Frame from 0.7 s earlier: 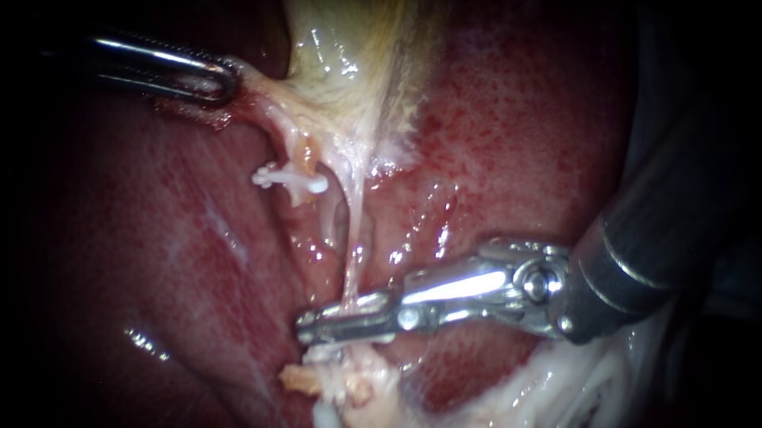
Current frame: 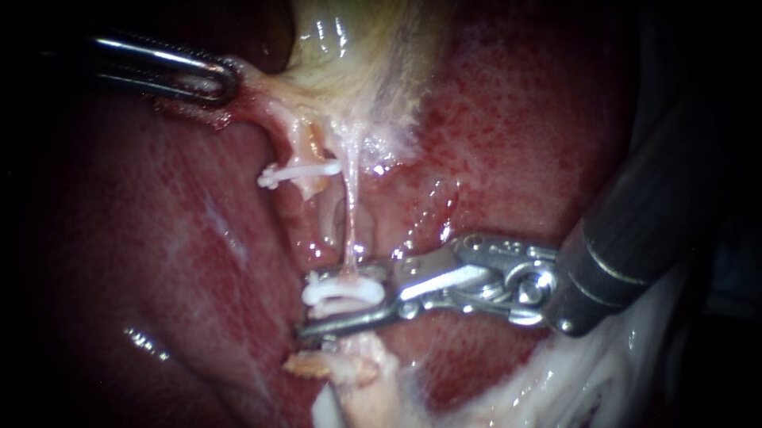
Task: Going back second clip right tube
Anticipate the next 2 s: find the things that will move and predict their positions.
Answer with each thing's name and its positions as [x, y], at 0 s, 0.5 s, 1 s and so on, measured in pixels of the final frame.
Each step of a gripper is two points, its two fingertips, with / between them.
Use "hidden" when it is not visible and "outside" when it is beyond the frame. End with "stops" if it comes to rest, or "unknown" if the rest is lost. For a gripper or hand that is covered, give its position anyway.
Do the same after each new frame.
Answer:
white surgical clip: [343, 291] [357, 284] [359, 285] [369, 285] [375, 285]
yellow-green gallbladder: [348, 71] [344, 70] [346, 72] [355, 76] [363, 77]
left gripper: [237, 75]/[232, 92] [229, 78]/[224, 95] [233, 83]/[229, 100] [261, 98]/[256, 115] [286, 109]/[280, 126]
right gripper: [311, 277]/[299, 334] [388, 243]/[386, 314] [453, 215]/[453, 294] [461, 210]/[462, 290] [461, 209]/[463, 289]

